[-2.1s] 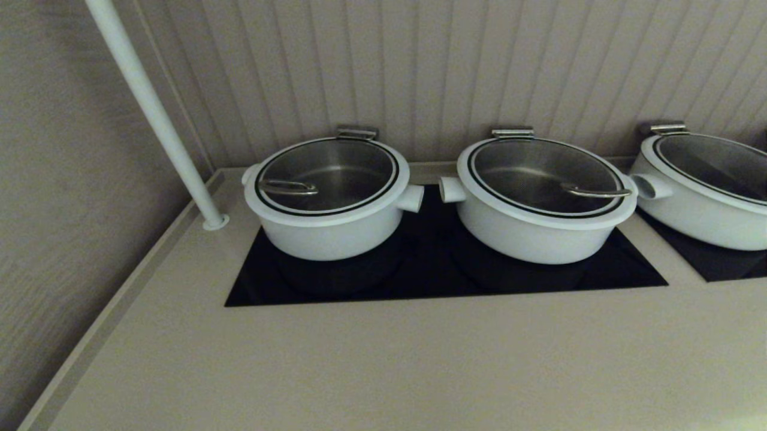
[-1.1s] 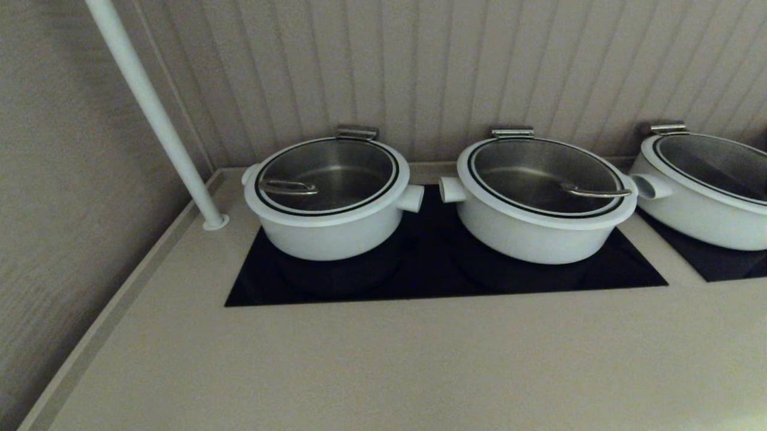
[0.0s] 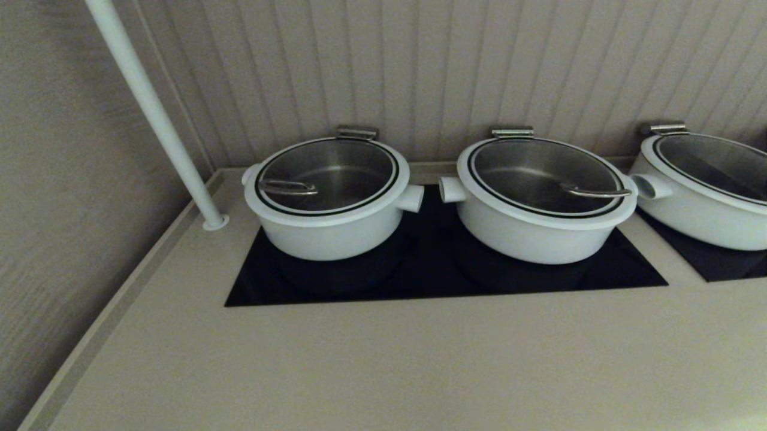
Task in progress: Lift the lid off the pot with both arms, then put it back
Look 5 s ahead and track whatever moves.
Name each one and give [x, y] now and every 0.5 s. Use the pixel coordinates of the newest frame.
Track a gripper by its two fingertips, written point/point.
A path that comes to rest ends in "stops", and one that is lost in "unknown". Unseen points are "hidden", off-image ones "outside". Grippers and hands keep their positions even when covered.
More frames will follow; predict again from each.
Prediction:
robot's left gripper: outside outside [50, 369]/[52, 372] [134, 310]/[136, 311] [196, 272]/[197, 274] [248, 248]/[250, 249] [272, 254]/[273, 255] [276, 262]/[278, 263] [285, 246]/[286, 247] [291, 234]/[292, 235] [298, 221]/[299, 221]

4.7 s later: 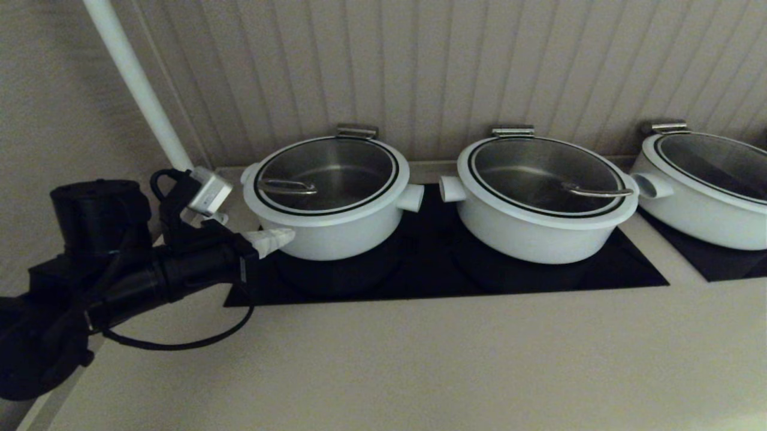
robot's left gripper: [294, 231]/[295, 232] [299, 219]/[300, 220] [297, 210]/[298, 211] [298, 212]/[299, 212] [296, 209]/[298, 209] [294, 199]/[296, 199] [289, 195]/[290, 196] [284, 184]/[286, 184] [284, 183]/[285, 183] stops

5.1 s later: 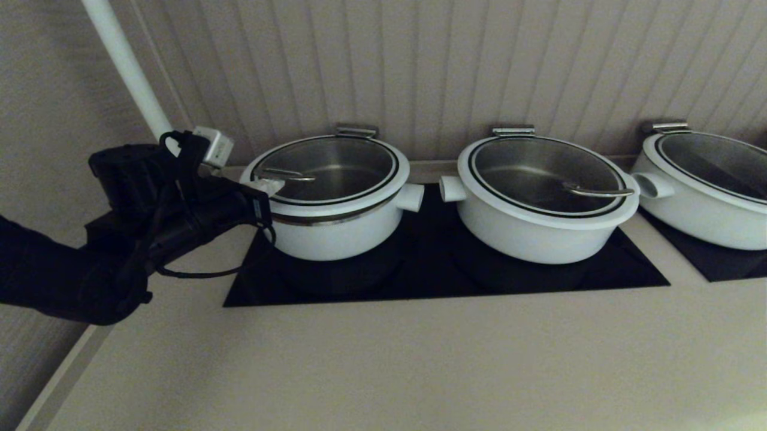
robot's left gripper: [282, 177]/[283, 178] [281, 166]/[283, 166] [280, 158]/[281, 159] [278, 156]/[280, 156] [279, 156]/[280, 157] [279, 156]/[281, 156] [279, 153]/[281, 153] [280, 154]/[281, 154] [282, 154]/[283, 155] [282, 155]/[284, 155] [284, 147]/[285, 148]
robot's right gripper: outside outside outside outside outside outside [707, 374]/[708, 371] [645, 349]/[645, 345] [607, 316]/[608, 313] [564, 311]/[564, 308] [502, 272]/[502, 270]

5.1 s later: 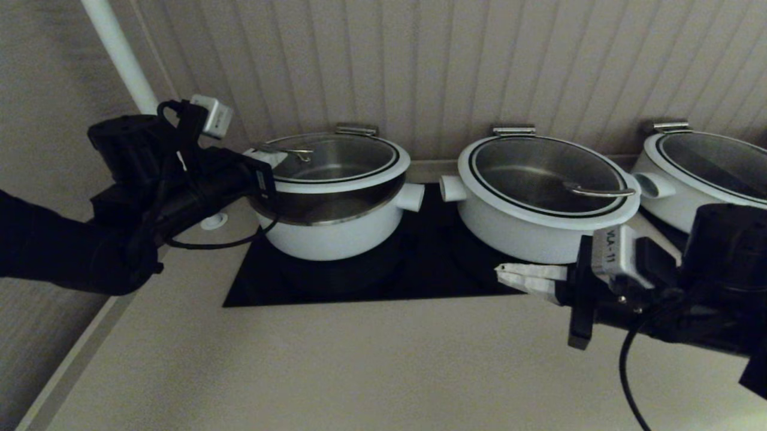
robot's right gripper: [495, 269]/[496, 266] [470, 262]/[471, 259] [458, 247]/[459, 245] [453, 234]/[454, 232] [444, 233]/[445, 231] [424, 225]/[425, 223] [415, 218]/[416, 216] [406, 208]/[407, 207] [399, 198]/[400, 197] [395, 196]/[397, 195] [388, 189]/[390, 187]

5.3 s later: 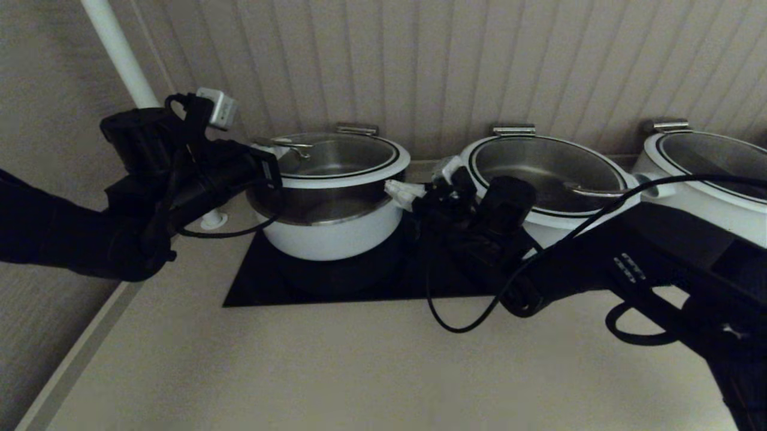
robot's left gripper: [287, 139]/[289, 140] [287, 139]/[289, 140] [287, 139]/[288, 139] [286, 137]/[288, 137] [286, 136]/[287, 136] [283, 141]/[284, 141] [279, 145]/[281, 145] [275, 163]/[277, 164] [266, 158]/[268, 158] [255, 160]/[257, 160] [228, 167]/[230, 167]
robot's right gripper: [383, 182]/[385, 181] [379, 186]/[380, 185] [376, 188]/[377, 187] [371, 181]/[372, 180] [368, 170]/[370, 169] [367, 163]/[369, 162] [368, 163]/[369, 162] [368, 162]/[370, 161] [368, 161]/[370, 160] [370, 158]/[371, 157] [369, 150]/[371, 149]

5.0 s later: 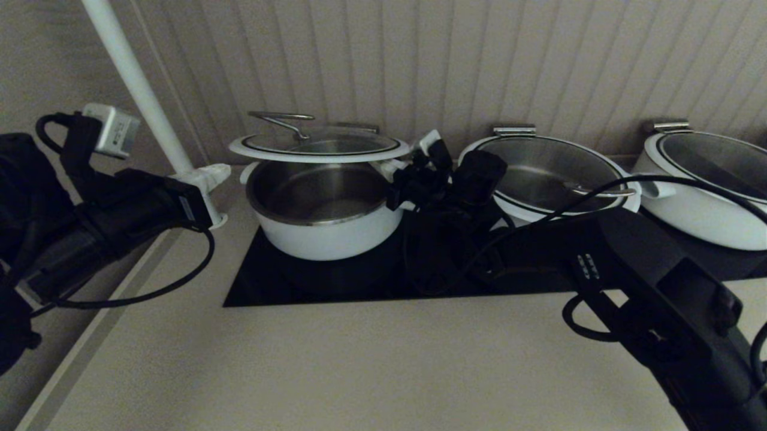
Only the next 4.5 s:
robot's left gripper: [228, 167]/[230, 167] [212, 177]/[214, 178] [204, 210]/[206, 211] [196, 222]/[198, 222] [194, 239]/[196, 240] [191, 267]/[193, 267] [177, 315]/[179, 315] [164, 329]/[167, 329] [154, 325]/[156, 325] [143, 338]/[145, 338]

